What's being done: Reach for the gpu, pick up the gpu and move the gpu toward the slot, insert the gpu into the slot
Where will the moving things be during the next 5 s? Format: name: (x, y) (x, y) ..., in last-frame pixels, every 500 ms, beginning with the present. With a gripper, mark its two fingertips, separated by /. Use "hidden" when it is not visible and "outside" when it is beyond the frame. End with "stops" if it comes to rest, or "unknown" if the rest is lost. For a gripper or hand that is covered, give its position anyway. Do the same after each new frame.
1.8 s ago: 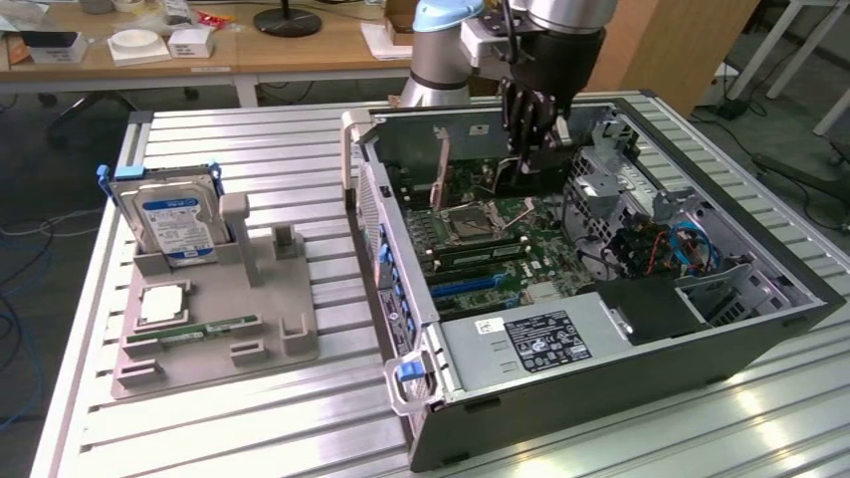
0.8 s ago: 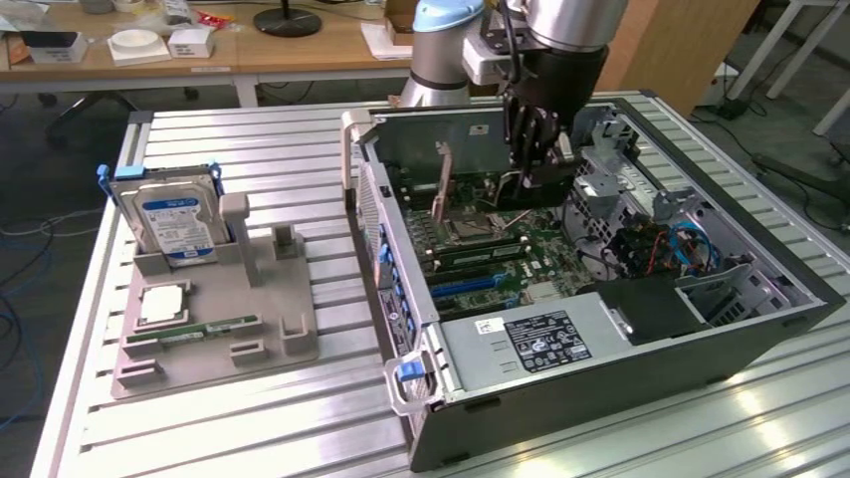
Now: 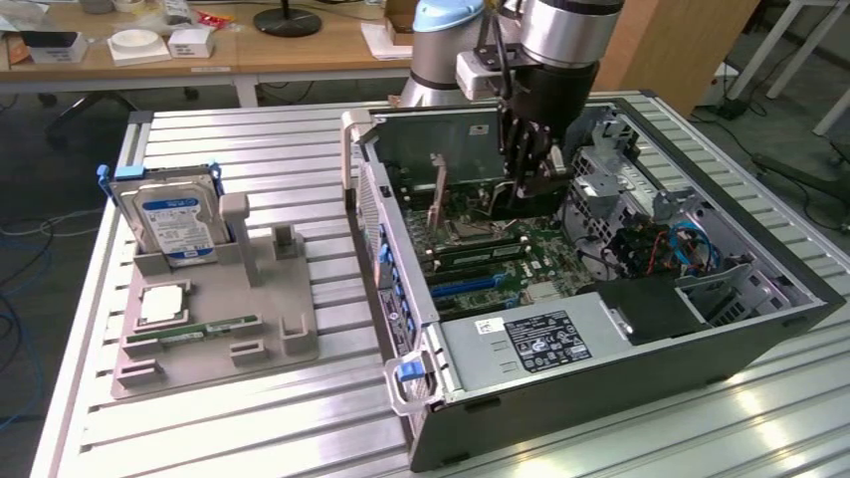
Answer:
graphics card with metal bracket: (499, 202) (495, 208) (492, 215) (490, 222) (488, 229) (487, 235) (485, 237) (481, 243) (477, 247) (475, 250) (472, 254)
gripper: (509, 198)/(515, 208) (503, 204)/(508, 214) (504, 212)/(509, 223) (504, 220)/(509, 231) (500, 226)/(505, 237) (498, 229)/(504, 240) (498, 233)/(503, 244) (492, 238)/(497, 249) (490, 242)/(495, 252) (488, 245)/(493, 256) (485, 249)/(489, 259)

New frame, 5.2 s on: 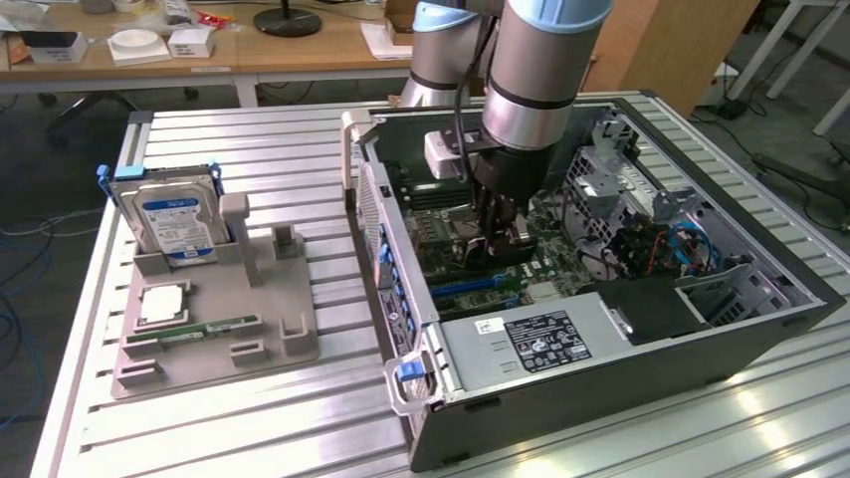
graphics card with metal bracket: (471, 255) (471, 257) (470, 260) (469, 262) (469, 264) (467, 265) (464, 266) stops
gripper: (483, 250)/(488, 261) (481, 254)/(486, 265) (480, 257)/(485, 267) (481, 260)/(485, 270) (481, 261)/(486, 271) (480, 262)/(485, 273) (477, 263)/(482, 274) stops

